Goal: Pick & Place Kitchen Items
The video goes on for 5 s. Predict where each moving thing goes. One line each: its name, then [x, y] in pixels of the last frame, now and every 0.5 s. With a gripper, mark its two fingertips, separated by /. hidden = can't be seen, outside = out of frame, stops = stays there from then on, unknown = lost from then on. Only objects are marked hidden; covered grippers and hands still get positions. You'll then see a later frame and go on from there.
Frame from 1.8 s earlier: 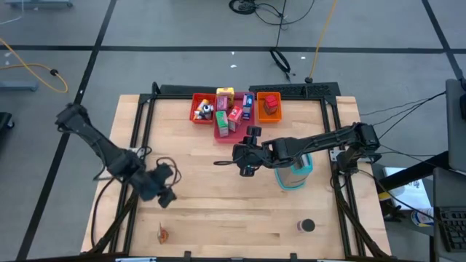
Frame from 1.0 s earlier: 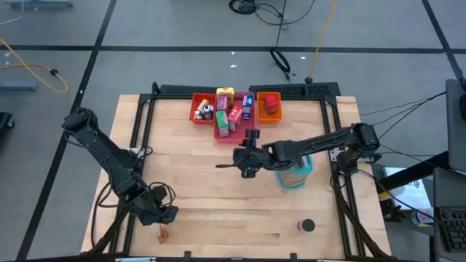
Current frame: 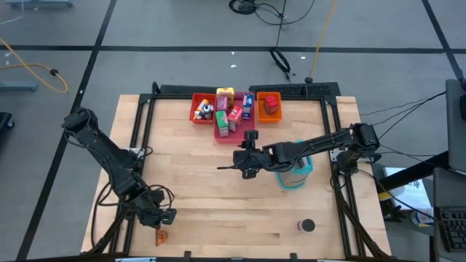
orange snack pouch: [161, 236] [159, 230] [175, 208] [190, 189] [200, 180] [209, 171] [212, 172] [212, 174] [213, 174] [214, 173] [217, 166]
robot's left gripper: [158, 229]/[159, 229] [159, 223]/[159, 223] [174, 209]/[174, 209] [190, 183]/[190, 183] [199, 171]/[199, 171] [208, 167]/[208, 167] [214, 168]/[214, 168] [214, 172]/[214, 172] [216, 172]/[216, 172] [216, 171]/[216, 171] [217, 163]/[217, 165]
robot's right gripper: [237, 153]/[238, 146] [236, 153]/[237, 146] [236, 153]/[236, 146] [236, 153]/[236, 146] [230, 154]/[231, 147] [219, 170]/[218, 162] [215, 174]/[213, 167] [216, 175]/[214, 167] [217, 174]/[215, 168] [217, 172]/[217, 172] [219, 167]/[219, 167]

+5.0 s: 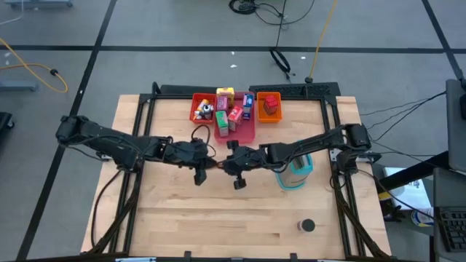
orange snack pouch: [217, 166] [224, 151] [249, 119] [262, 106] stops
robot's left gripper: [217, 163]/[217, 165] [214, 145]/[216, 153] [214, 147]/[216, 155] [217, 147]/[220, 155] [222, 151]/[225, 159] stops
robot's right gripper: [219, 167]/[219, 167] [227, 150]/[227, 150] [246, 119]/[246, 119] [266, 101]/[266, 101] [264, 100]/[264, 100] [263, 100]/[263, 100] [267, 98]/[267, 98] [264, 98]/[264, 98] [265, 94]/[265, 94] [264, 93]/[266, 92] [259, 97]/[262, 94]

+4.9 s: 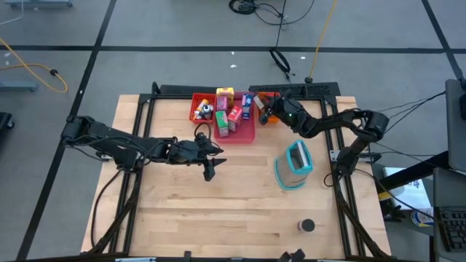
robot's right gripper: [260, 97]/[263, 94] [265, 99]/[267, 96] [272, 123]/[273, 119] [277, 167]/[277, 163] [301, 220]/[298, 216] [313, 240]/[310, 235] [312, 239]/[307, 231] [310, 235]/[304, 224] [310, 233]/[303, 220] [311, 236]/[304, 222] [312, 238]/[304, 225]

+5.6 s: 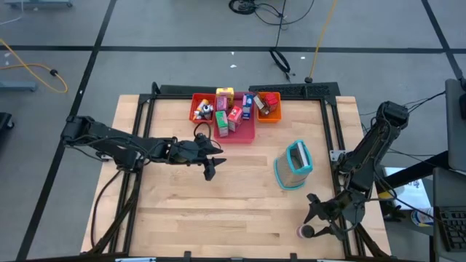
purple can with dark lid: [306, 231] [306, 231] [302, 229] [296, 225] [292, 221] [289, 209] [284, 179] [279, 149] [277, 119] [273, 105] [273, 102]
robot's right gripper: [317, 240]/[308, 227] [318, 241]/[309, 228] [314, 240]/[305, 228] [300, 235]/[293, 222] [291, 230]/[287, 220] [292, 231]/[287, 222] [285, 210]/[282, 200] [278, 156]/[279, 146] [272, 119]/[275, 111] [267, 103]/[271, 97] [268, 99]/[272, 94]

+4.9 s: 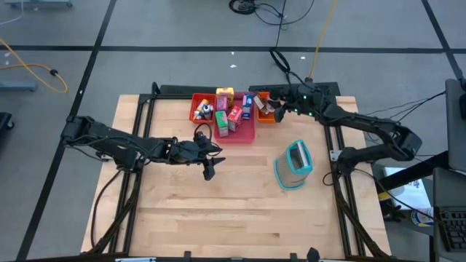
robot's right gripper: [267, 99]/[271, 93] [271, 101]/[275, 97] [272, 104]/[276, 100] [269, 105]/[273, 101] [268, 105]/[275, 98] [272, 97]/[279, 89] [279, 112]/[281, 100] [286, 139]/[286, 127] [294, 136]/[295, 125] [303, 138]/[304, 128] [312, 138]/[313, 129]

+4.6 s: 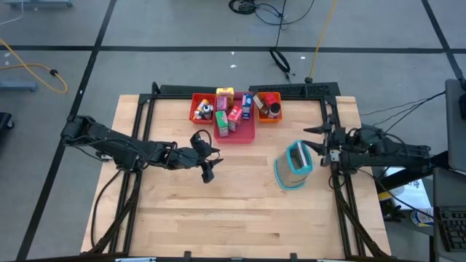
robot's left gripper: [220, 151]/[223, 159] [221, 150]/[224, 159] [220, 150]/[223, 159] [221, 150]/[224, 159] [221, 150]/[224, 159] [221, 150]/[224, 159] [219, 151]/[222, 159] [199, 146]/[202, 155] [184, 140]/[187, 147] stops
robot's right gripper: [304, 140]/[306, 129] [311, 138]/[312, 130] [306, 139]/[307, 132] [306, 136]/[307, 130] [313, 136]/[314, 130] [305, 139]/[306, 134] stops

